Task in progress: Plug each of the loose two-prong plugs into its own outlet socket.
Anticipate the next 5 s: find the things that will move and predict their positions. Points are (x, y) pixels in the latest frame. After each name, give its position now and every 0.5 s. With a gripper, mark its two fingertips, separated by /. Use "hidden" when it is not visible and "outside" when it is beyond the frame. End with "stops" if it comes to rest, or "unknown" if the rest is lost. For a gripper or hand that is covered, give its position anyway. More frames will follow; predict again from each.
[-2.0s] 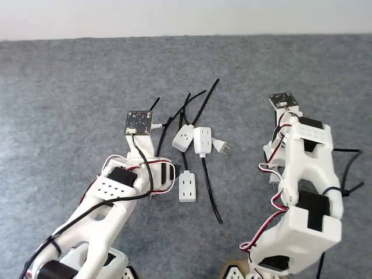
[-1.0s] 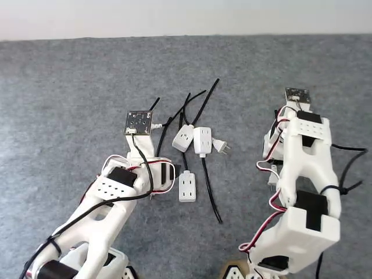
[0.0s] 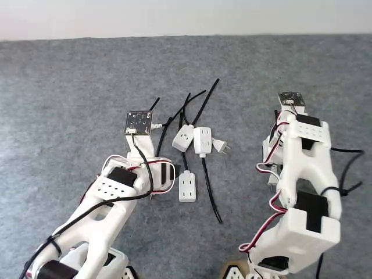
white plug with black cord: (274, 158) (274, 158) (274, 158) (273, 154) (265, 149) (235, 146) (205, 142) (184, 158) (173, 171) (175, 174) (176, 177)
left gripper: (145, 167)/(180, 169) (145, 167)/(180, 169) (145, 167)/(180, 169) (145, 167)/(180, 168) (144, 165)/(179, 166) (140, 161)/(172, 158) (137, 158)/(169, 160) (137, 149)/(155, 143) (138, 141)/(148, 137) (145, 139)/(153, 136) (152, 136)/(158, 136)
right gripper: (271, 163)/(278, 163) (271, 163)/(277, 163) (271, 163)/(277, 163) (270, 158)/(276, 158) (262, 155)/(268, 154) (232, 154)/(237, 153) (203, 152)/(209, 150) (184, 166)/(189, 163) (178, 184)/(183, 180) stops

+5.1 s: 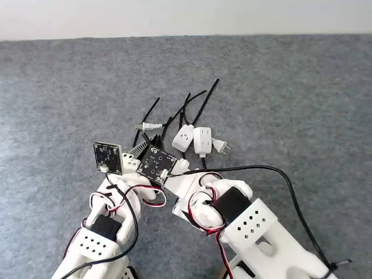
white plug with black cord: (176, 177) (174, 180) (171, 182) (173, 186) (178, 191) (185, 172) (193, 157) (197, 153) (197, 153) (190, 153) (188, 154)
left gripper: (153, 136)/(159, 135) (151, 135)/(155, 135) (151, 134)/(155, 134) (163, 137)/(168, 137) (176, 139)/(180, 140) (150, 124)/(154, 125) (132, 117)/(136, 117) (132, 121)/(136, 121) (132, 123)/(136, 123) stops
right gripper: (179, 186)/(184, 182) (180, 193)/(185, 189) (179, 199)/(184, 195) (179, 203)/(185, 200) (182, 205)/(187, 202) (180, 184)/(186, 181) (182, 165)/(189, 162) (187, 157)/(195, 155) (184, 155)/(193, 155) (183, 162)/(191, 160) (182, 165)/(189, 163)

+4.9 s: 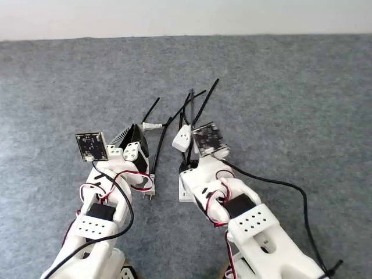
white plug with black cord: (189, 153) (184, 160) (162, 189) (162, 192) (165, 195) (165, 197) (177, 164) (186, 149) (192, 153) stops
left gripper: (132, 124)/(136, 124) (130, 126)/(135, 124) (139, 135)/(146, 134) (154, 130)/(159, 129) (163, 122)/(167, 122) (165, 122)/(170, 122) (131, 117)/(135, 117) (95, 135)/(99, 134) (91, 137)/(95, 136) (93, 141)/(97, 140) (94, 142)/(98, 141)
right gripper: (183, 163)/(190, 160) (180, 174)/(187, 171) (162, 205)/(168, 200) (163, 206)/(168, 201) (166, 207)/(172, 203) (168, 207)/(174, 203) (169, 173)/(176, 170) (174, 156)/(184, 153) (183, 157)/(191, 155) stops

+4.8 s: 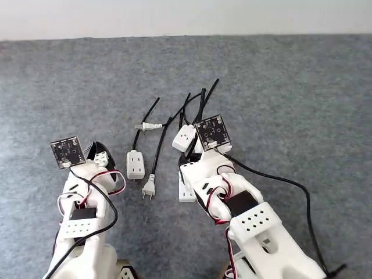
white plug with black cord: (190, 151) (190, 151) (190, 150) (190, 149) (189, 150) (187, 151) (197, 154) (223, 162) (235, 168) (244, 173) (249, 176)
right gripper: (181, 156)/(189, 153) (181, 156)/(189, 154) (181, 157)/(189, 154) (182, 156)/(190, 154) (181, 157)/(190, 154) (181, 160)/(189, 157) (191, 163)/(199, 160) (219, 170)/(226, 168) (232, 173)/(238, 172) (240, 177)/(247, 175) (245, 179)/(252, 177)

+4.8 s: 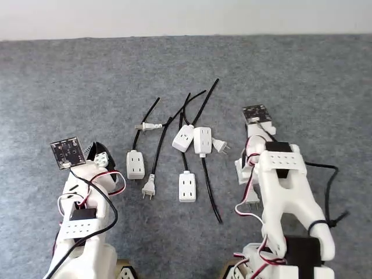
white plug with black cord: (249, 176) (249, 176) (249, 177) (249, 177) (248, 177) (248, 177) (223, 168) (199, 159) (173, 159) (158, 169) (152, 179)
left gripper: (94, 142)/(98, 142) (94, 142)/(98, 142) (94, 142)/(98, 142) (94, 142)/(98, 142) (94, 142)/(98, 142) (94, 142)/(98, 142) (94, 142)/(98, 142) (94, 142)/(98, 142) (94, 146)/(100, 145) (101, 156)/(118, 150) (116, 162)/(140, 159)
right gripper: (245, 178)/(252, 177) (245, 179)/(251, 178) (245, 180)/(251, 178) (245, 180)/(251, 178) (244, 180)/(251, 178) (244, 180)/(251, 178) (221, 174)/(227, 172) (197, 169)/(204, 166) (173, 169)/(179, 166) (160, 185)/(166, 180) (155, 201)/(161, 196)

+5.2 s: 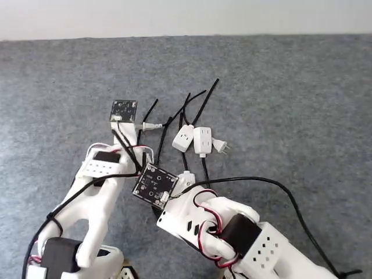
white plug with black cord: (151, 183) (157, 193) (164, 198) (175, 183) (186, 167) (193, 157) (195, 156) (193, 153) (192, 149) (196, 148) (193, 150)
left gripper: (123, 164)/(148, 163) (141, 162)/(161, 163) (151, 158)/(167, 161) (128, 146)/(139, 147) (105, 133)/(112, 133) (91, 125)/(95, 125) stops
right gripper: (153, 207)/(159, 202) (157, 210)/(164, 206) (162, 208)/(169, 205) (170, 190)/(177, 187) (177, 172)/(185, 168) (181, 159)/(189, 156) (186, 161)/(194, 158) (186, 160)/(193, 157) (184, 154)/(191, 152) (188, 154)/(195, 152) (188, 159)/(195, 156)

